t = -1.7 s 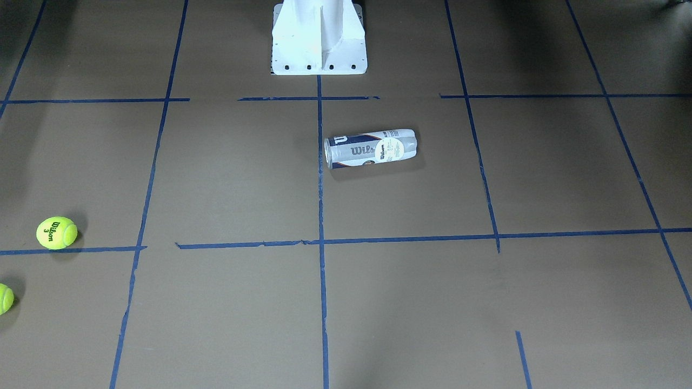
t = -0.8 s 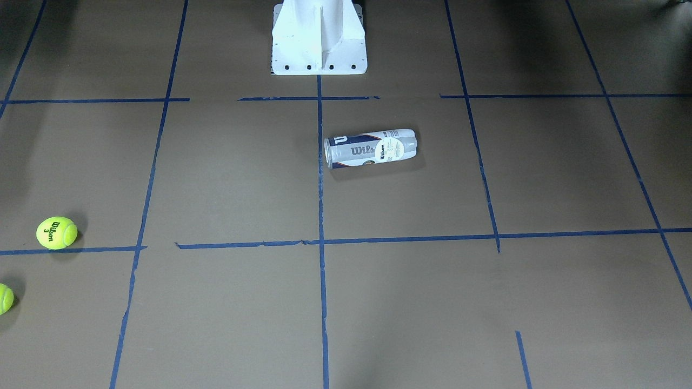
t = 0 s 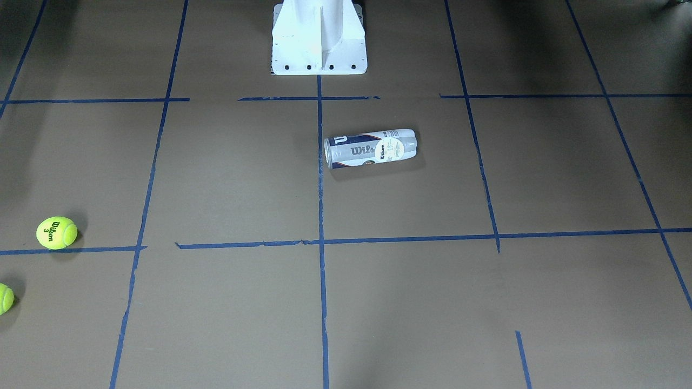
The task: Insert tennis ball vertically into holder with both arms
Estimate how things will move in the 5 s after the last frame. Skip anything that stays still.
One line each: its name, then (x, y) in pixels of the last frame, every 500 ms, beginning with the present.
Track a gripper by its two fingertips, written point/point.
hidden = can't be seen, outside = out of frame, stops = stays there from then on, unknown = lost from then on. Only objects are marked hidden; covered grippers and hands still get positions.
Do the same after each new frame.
robot's left gripper: outside outside/(682, 135) (582, 162)/(543, 128) (430, 151)/(408, 115) (363, 139)/(347, 109) (344, 153)/(333, 123) (343, 160)/(335, 130) (344, 161)/(337, 132) (345, 166)/(338, 137) (346, 174)/(339, 146) (347, 176)/(341, 149)

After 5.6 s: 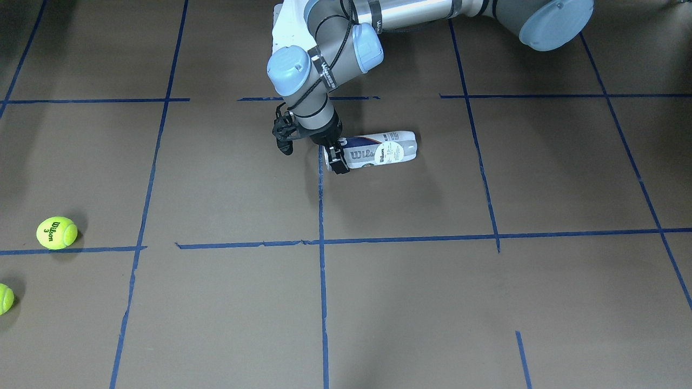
white and navy tennis ball can: (371, 150) (355, 137) (337, 130) (319, 128) (301, 126) (302, 142) (316, 170) (321, 175) (325, 178) (329, 181) (331, 181)
robot's left gripper: (342, 170)/(338, 152) (327, 159)/(322, 140) (297, 142)/(289, 121) (269, 133)/(259, 110) (273, 122)/(263, 98) (288, 151)/(277, 127) (307, 176)/(295, 153) (315, 186)/(303, 164) (320, 189)/(304, 163) (323, 192)/(307, 166) (325, 192)/(307, 163)

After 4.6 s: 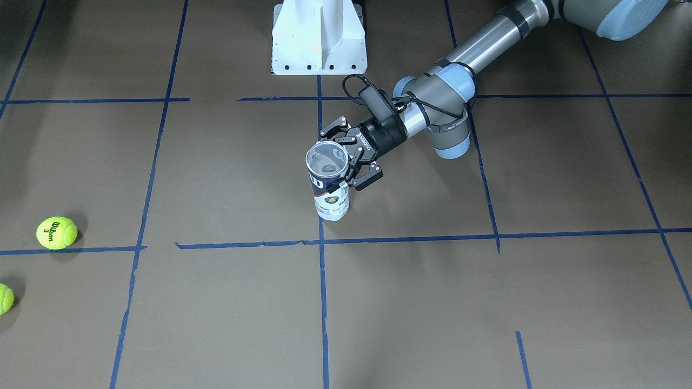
yellow tennis ball: (57, 232) (57, 232) (57, 232) (57, 232) (57, 232) (57, 232) (57, 232) (57, 232) (57, 232) (57, 232) (94, 218)
robot's left gripper: (324, 192)/(307, 166) (326, 193)/(307, 162) (334, 195)/(315, 164) (342, 194)/(322, 164) (339, 193)/(319, 162) stops
robot's right gripper: outside outside outside outside outside outside (40, 199)/outside (69, 217)/(23, 229) (76, 231)/(31, 244) (79, 232)/(43, 243) (85, 231)/(53, 241)

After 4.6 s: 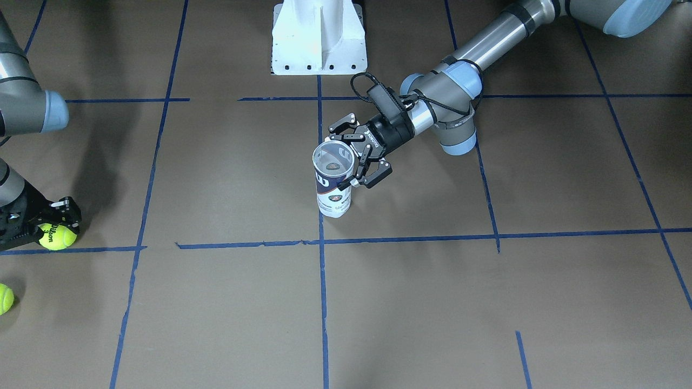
yellow tennis ball: (57, 232) (102, 215) (147, 198) (192, 180) (257, 146) (291, 141) (322, 139) (328, 149) (331, 159) hidden hidden
robot's right gripper: (78, 233)/(46, 243) (88, 229)/(56, 240) (143, 223)/(113, 231) (210, 184)/(179, 190) (274, 150)/(241, 153) (320, 133)/(285, 135) (340, 142)/(305, 141) (344, 141)/(310, 140) (349, 140)/(303, 138) (347, 142)/(300, 140) (325, 155)/(277, 156)

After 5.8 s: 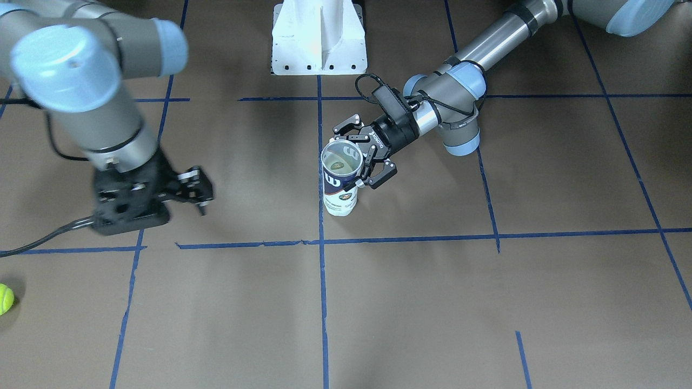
yellow tennis ball: (1, 298) (1, 298) (1, 298) (1, 298) (1, 299) (0, 300) (27, 286) (75, 260) (131, 227) (218, 167) (276, 139)
robot's right gripper: (199, 211)/(147, 221) (91, 233)/(33, 250) (38, 268)/outside (22, 280)/outside (12, 286)/outside (16, 291)/outside (13, 297)/outside (52, 285)/(15, 299) (151, 223)/(116, 232) (251, 158)/(217, 162) (315, 135)/(280, 136)

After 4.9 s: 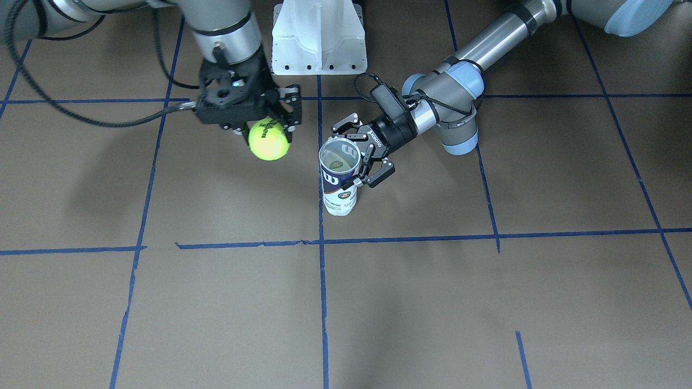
yellow tennis ball: (269, 139) (318, 138) (336, 140) (338, 145) (339, 158) (339, 173) stops
robot's left gripper: (339, 190)/(319, 159) (338, 189)/(318, 159) (338, 189)/(318, 159) (337, 189)/(318, 158) (337, 189)/(318, 158) (337, 187)/(317, 156) (338, 180)/(316, 147) (351, 186)/(326, 152) (402, 218)/(370, 186) (485, 259)/(445, 229) (599, 285)/(547, 252)
robot's right gripper: (306, 135)/(272, 137) (347, 139)/(312, 138) (351, 139)/(317, 138) (356, 137)/(311, 136) (357, 136)/(310, 135) (337, 138)/(289, 142) (274, 148)/(224, 156) (198, 169)/(146, 181) (87, 184)/(29, 201) outside outside

